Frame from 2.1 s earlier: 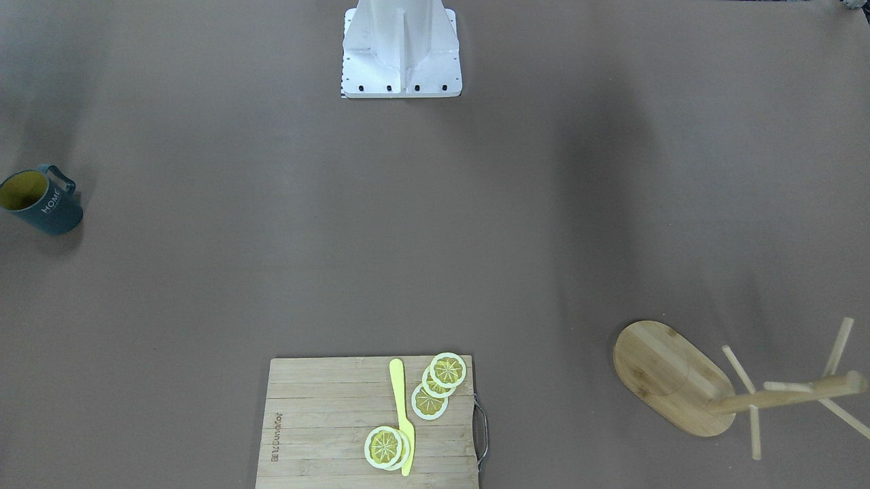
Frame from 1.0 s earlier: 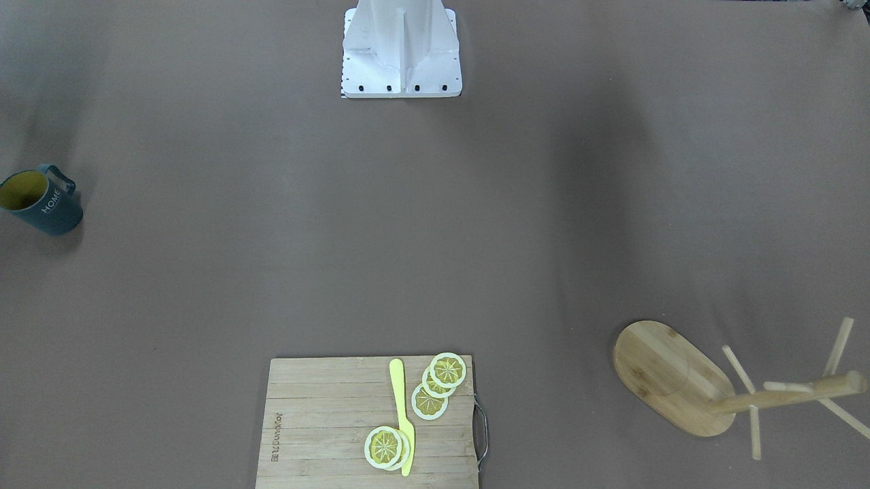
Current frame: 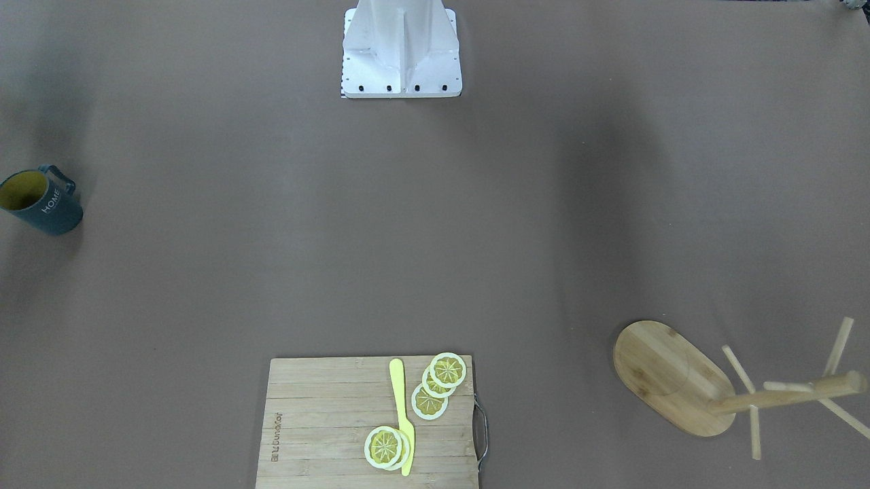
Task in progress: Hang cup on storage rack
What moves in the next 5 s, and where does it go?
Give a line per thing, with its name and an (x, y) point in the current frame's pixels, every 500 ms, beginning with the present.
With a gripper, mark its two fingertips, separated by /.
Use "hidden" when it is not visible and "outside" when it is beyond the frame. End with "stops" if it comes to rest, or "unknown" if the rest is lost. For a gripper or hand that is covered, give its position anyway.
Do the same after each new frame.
blue mug: (41, 200) (41, 200) (41, 200) (41, 200) (41, 200) (41, 203) (41, 208) (53, 222) (67, 236) (85, 249) (126, 249)
robot's right gripper: outside outside outside outside outside outside outside outside (7, 242)/(4, 242) (28, 260)/(26, 260) (83, 253)/(81, 253)

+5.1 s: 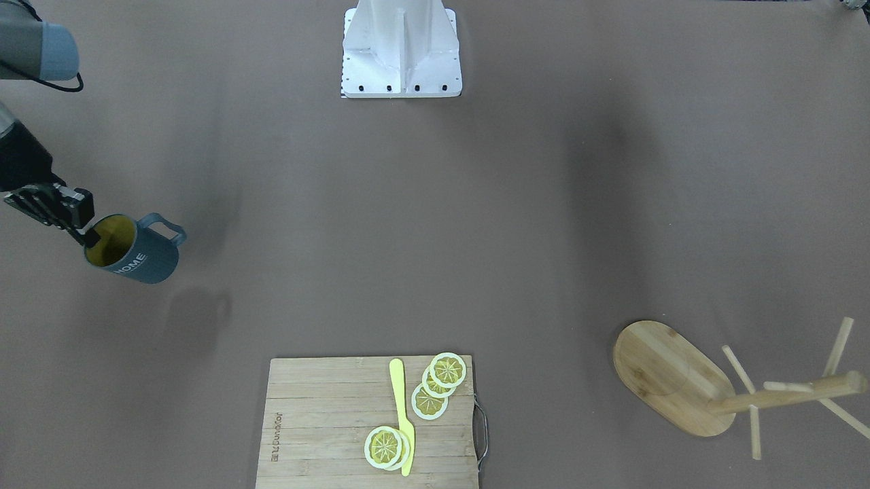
blue mug: (135, 249) (213, 242) (290, 236) (368, 230) (391, 231) (412, 232) (422, 230) stops
robot's left gripper: outside outside outside outside outside outside outside outside outside outside outside/(821, 166)
robot's right gripper: (99, 251)/(97, 251) (192, 247)/(190, 246) (277, 224)/(275, 223) (345, 210)/(343, 209) (401, 212)/(400, 210) (409, 212)/(408, 210) (406, 207)/(405, 205) (414, 213)/(398, 189) (407, 202)/(373, 170) (332, 198)/(286, 172) (223, 214)/(163, 193)

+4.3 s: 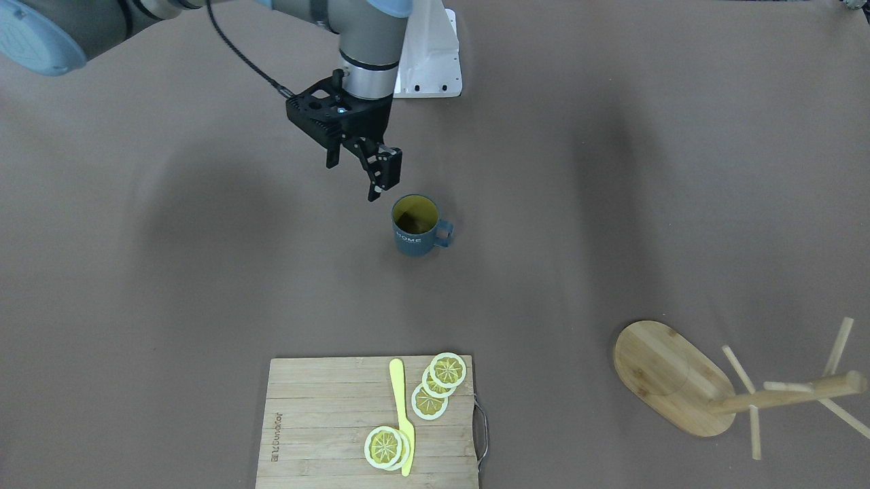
robot's left gripper: outside outside/(855, 167) (843, 198)/(789, 167) (766, 215)/(716, 183) (694, 228)/(648, 196) (615, 235)/(574, 203) (540, 239)/(504, 208) (496, 247)/(464, 217) (478, 251)/(448, 222) (471, 251)/(444, 226) (465, 252)/(442, 230)
robot's right gripper: (373, 201)/(333, 172) (277, 204)/(224, 180) (150, 222)/(80, 206) (6, 214)/outside outside outside outside stops

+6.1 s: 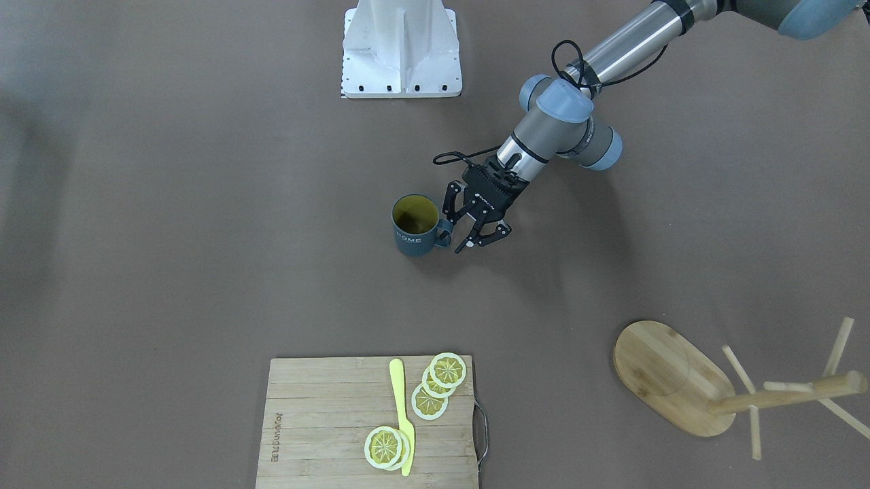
blue mug: (420, 225) (421, 224) (422, 222) (427, 227) (433, 233) (439, 240) (468, 260) (505, 284) (557, 313) (648, 353) (718, 376)
robot's left gripper: (457, 251)/(441, 237) (451, 248)/(442, 240) (447, 244)/(444, 242) (446, 243)/(445, 242) (450, 248)/(448, 247) (456, 251)/(454, 250) (472, 265)/(471, 265) (503, 278)/(503, 278) (534, 291)/(534, 292) (597, 324)/(598, 325) (663, 348)/(666, 349)

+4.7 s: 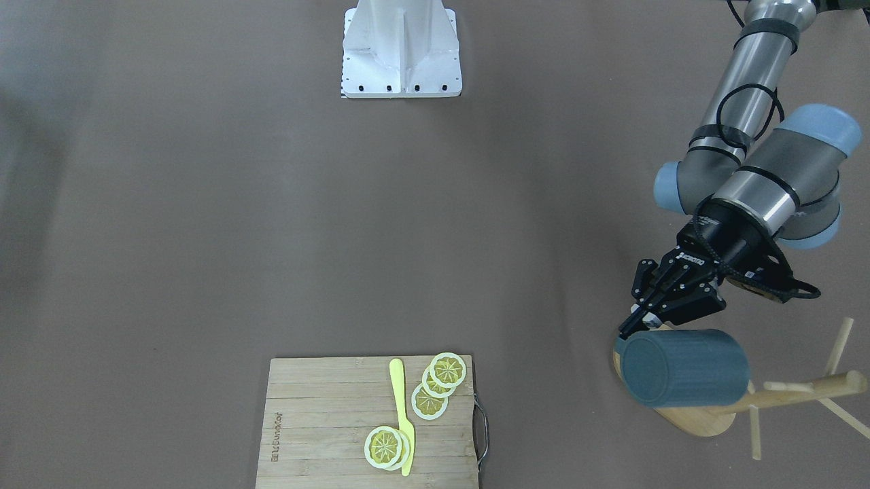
blue mug: (682, 368) (739, 380) (752, 381) (759, 380) (767, 379) (758, 384) (747, 389) (744, 382) stops
robot's left gripper: (623, 334)/(624, 335) (677, 351)/(680, 352) (691, 350)/(693, 351) (705, 352)/(707, 353) (709, 352)/(712, 353) (687, 349)/(689, 350) (675, 342)/(698, 352) (664, 318)/(718, 338) (656, 267)/(710, 275) (659, 248)/(680, 225) (700, 259)/(676, 222)

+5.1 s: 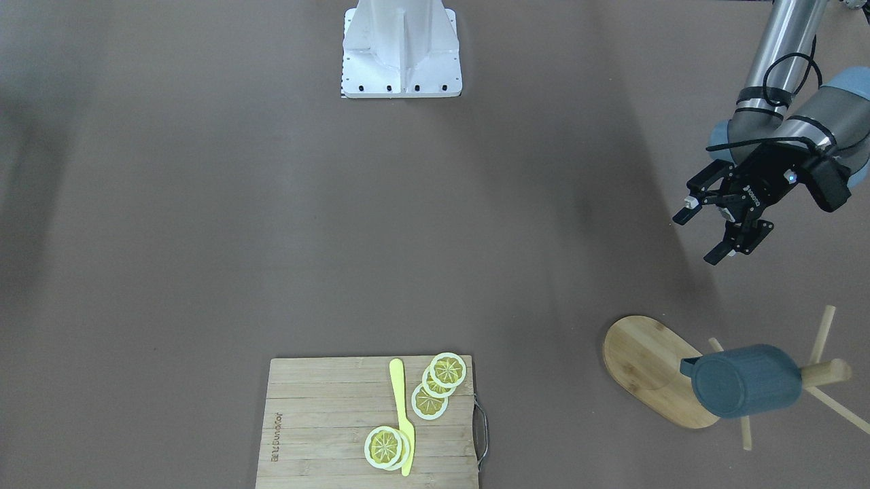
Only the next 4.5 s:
robot's left gripper: (709, 263)/(678, 226) (750, 284)/(700, 253) (844, 284)/(778, 260) outside/(862, 243) outside outside outside outside outside outside

